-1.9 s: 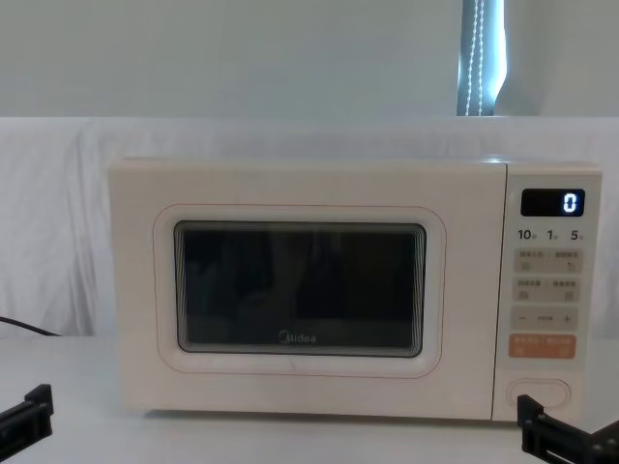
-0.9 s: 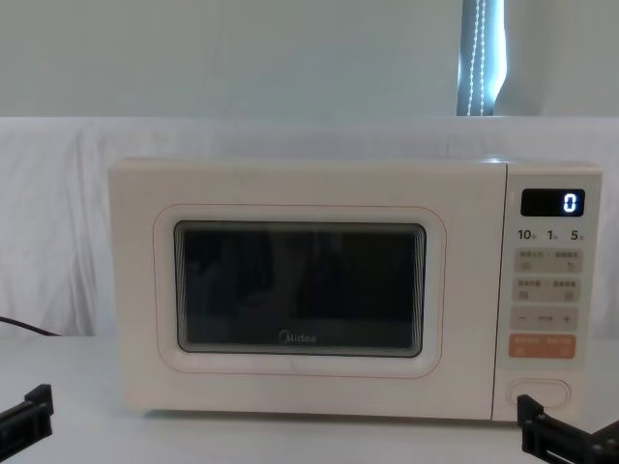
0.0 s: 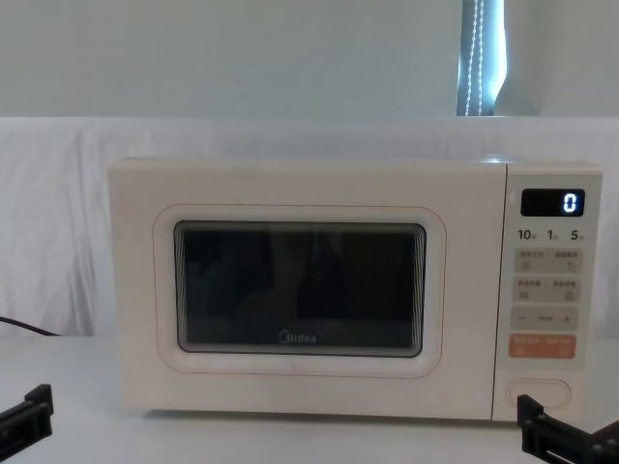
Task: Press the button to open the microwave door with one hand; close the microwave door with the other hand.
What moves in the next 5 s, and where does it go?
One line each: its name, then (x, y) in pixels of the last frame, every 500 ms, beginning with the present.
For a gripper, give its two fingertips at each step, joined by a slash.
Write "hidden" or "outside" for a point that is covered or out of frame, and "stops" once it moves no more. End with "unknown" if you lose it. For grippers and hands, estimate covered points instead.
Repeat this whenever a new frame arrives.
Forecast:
right gripper: (524, 406)/(617, 407) (546, 402)/(606, 401) (567, 398)/(594, 396) (578, 397)/(587, 395) (575, 390)/(584, 388) (569, 386)/(579, 385) (560, 388)/(570, 388) (549, 393)/(558, 392) (540, 393)/(549, 393) (533, 392)/(543, 392) (532, 391)/(542, 391)

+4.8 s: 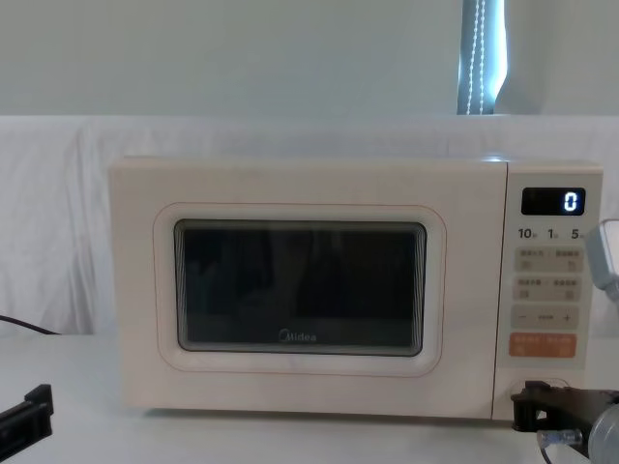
cream microwave door: (306, 289) (306, 289) (306, 289) (306, 289) (306, 289) (306, 289) (297, 302) (287, 319) (231, 325) (183, 326) (155, 327)
right gripper: (530, 391)/(540, 391) (535, 391)/(545, 391) (540, 391)/(550, 391) (544, 392)/(554, 392) (541, 393)/(550, 393) (538, 392)/(548, 392) (536, 390)/(546, 390) (534, 389)/(544, 389) (538, 386)/(548, 386) (544, 383)/(554, 383) (547, 381)/(557, 381)

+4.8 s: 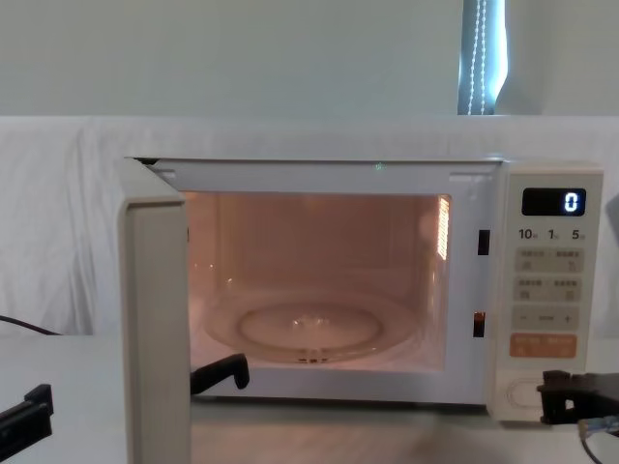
left gripper: (46, 397)/(0, 392) (46, 397)/(0, 392) (46, 397)/(0, 392) (46, 397)/(0, 392) (46, 397)/(0, 392) (46, 397)/(0, 392) (43, 377)/(0, 372) (39, 358)/(0, 352) outside outside (55, 262)/(48, 259)
right gripper: (547, 381)/(557, 381) outside outside outside (598, 393)/(617, 396) stops

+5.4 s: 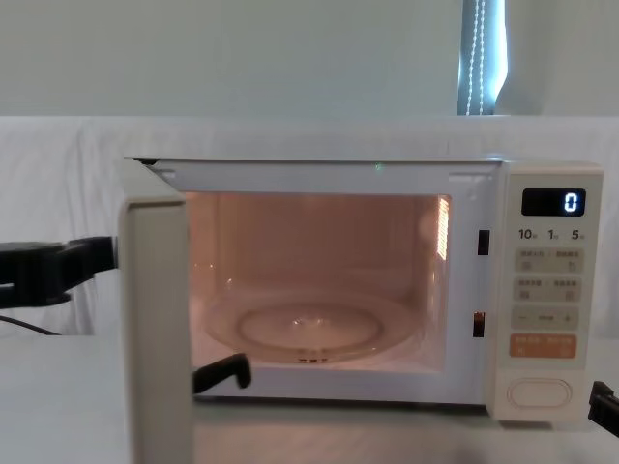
cream microwave door: (158, 327) (221, 326) (251, 322) (281, 318) (303, 313) (310, 305) (311, 297) (310, 292) stops
left gripper: (113, 253)/(106, 250) (179, 226)/(172, 223) (214, 222)/(206, 219) (248, 217)/(241, 215) (277, 210)/(269, 208) (293, 203)/(286, 201) (304, 204)/(296, 202) (312, 203)/(305, 201) stops

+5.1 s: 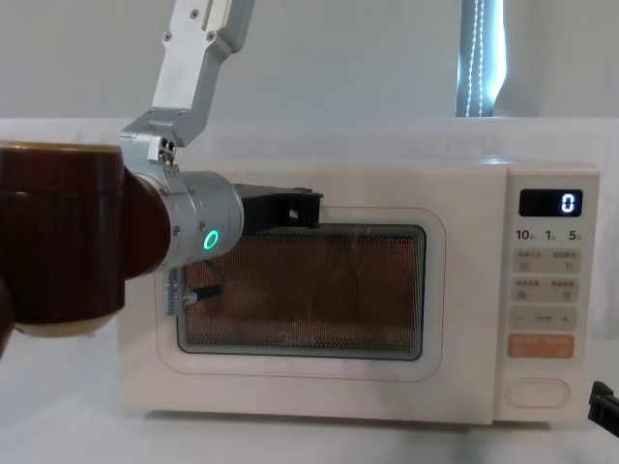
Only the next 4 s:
left gripper: (312, 201)/(305, 199) (305, 203)/(297, 201) (298, 204)/(289, 203) (281, 212)/(266, 209) (224, 242)/(180, 232) (155, 291)/(77, 277) (104, 335)/(13, 323) (91, 352)/(0, 340) (91, 353)/(0, 342)

